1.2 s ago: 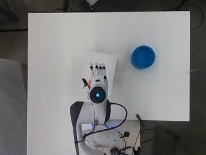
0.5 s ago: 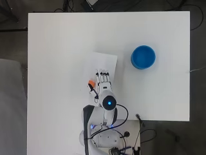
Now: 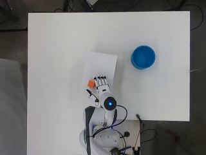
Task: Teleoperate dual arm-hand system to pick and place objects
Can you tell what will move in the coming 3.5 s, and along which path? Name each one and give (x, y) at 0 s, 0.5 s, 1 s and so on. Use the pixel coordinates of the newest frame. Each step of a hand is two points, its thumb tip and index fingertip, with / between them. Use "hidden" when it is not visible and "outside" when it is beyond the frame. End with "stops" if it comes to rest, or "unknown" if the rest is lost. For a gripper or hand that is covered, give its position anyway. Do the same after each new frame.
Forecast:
orange cube: (91, 84) (101, 72) (113, 56) (143, 61) (143, 51) (142, 54) hidden (142, 54)
five-fingered robot hand: (87, 90)/(94, 75) (101, 76)/(104, 68) (114, 60)/(117, 53) (142, 65)/(147, 59) (140, 53)/(146, 47) (133, 54)/(144, 44) (115, 59)/(131, 44) (106, 67)/(117, 52)

